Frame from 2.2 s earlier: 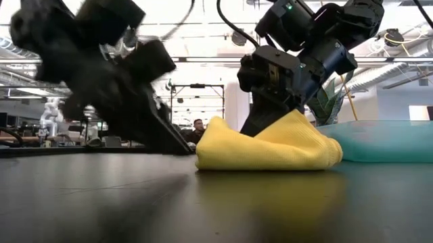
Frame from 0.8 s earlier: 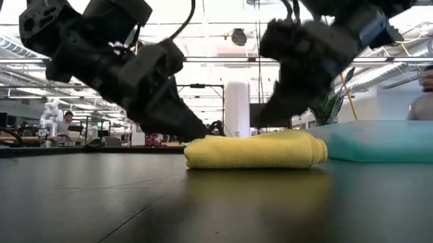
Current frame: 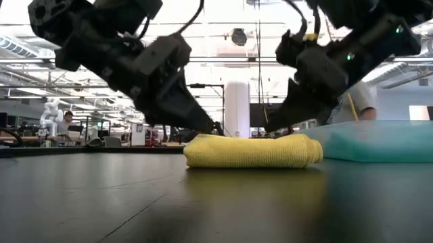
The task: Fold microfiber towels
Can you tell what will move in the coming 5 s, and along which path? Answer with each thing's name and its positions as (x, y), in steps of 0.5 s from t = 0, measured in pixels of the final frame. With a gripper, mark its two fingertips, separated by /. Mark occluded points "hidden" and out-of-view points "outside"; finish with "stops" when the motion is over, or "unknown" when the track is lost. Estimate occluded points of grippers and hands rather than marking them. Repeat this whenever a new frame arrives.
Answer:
yellow microfiber towel: (253, 151) (253, 150) (260, 151) (262, 151) (262, 152) (264, 147) (288, 108) (322, 91) (354, 97) (360, 124) (386, 126)
left gripper: (210, 132)/(214, 128) (201, 149)/(206, 145) (214, 139)/(219, 135) (210, 145)/(215, 141) (209, 151)/(214, 146) (207, 154)/(212, 149) (187, 153)/(191, 150) (190, 151)/(194, 148) stops
right gripper: (267, 132)/(264, 128) (266, 137)/(263, 133) (267, 123)/(264, 119) (263, 115)/(259, 111) (260, 139)/(257, 128) (261, 154)/(259, 137) (282, 76)/(283, 63) (313, 73)/(315, 63) (340, 88)/(342, 80) (346, 124)/(344, 118) (380, 124)/(372, 120)

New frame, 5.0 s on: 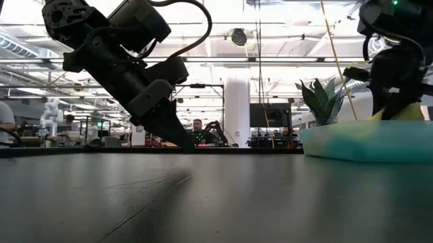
right gripper: (380, 124)/(372, 120) (382, 126)/(369, 123) (368, 100)/(357, 97) (375, 119)/(370, 117) (388, 122)/(385, 120) (388, 121)/(385, 119) (380, 122)/(377, 121) (383, 126)/(380, 124) (386, 129)/(382, 127) (368, 124)/(365, 121) (345, 116)/(342, 113)

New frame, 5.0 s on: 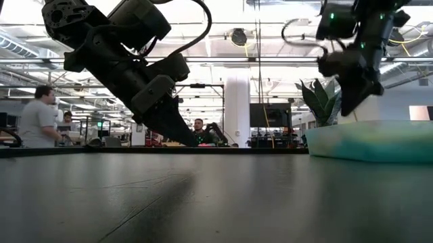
left gripper: (194, 147)/(198, 144) (194, 147)/(198, 144) (194, 147)/(198, 144) (194, 147)/(198, 144) (194, 147)/(198, 144) (191, 102)/(194, 99) (155, 53)/(158, 49) (113, 48)/(115, 43) (91, 60)/(94, 55) (89, 50)/(91, 45) (95, 59)/(98, 55)
right gripper: (345, 116)/(342, 113) (352, 128)/(349, 125) (363, 135)/(359, 132) (370, 131)/(366, 128) (364, 129)/(361, 126) (342, 91)/(339, 88) (349, 53)/(347, 50) (364, 48)/(361, 44) (370, 43)/(367, 39) (379, 34)/(376, 30) (371, 45)/(368, 41)

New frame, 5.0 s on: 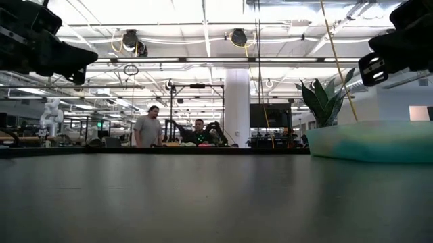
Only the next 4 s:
right gripper: (371, 45)/(368, 41) (365, 38)/(362, 34) (361, 34)/(358, 30) (354, 46)/(351, 42) (338, 58)/(336, 54) (336, 60)/(333, 56) stops

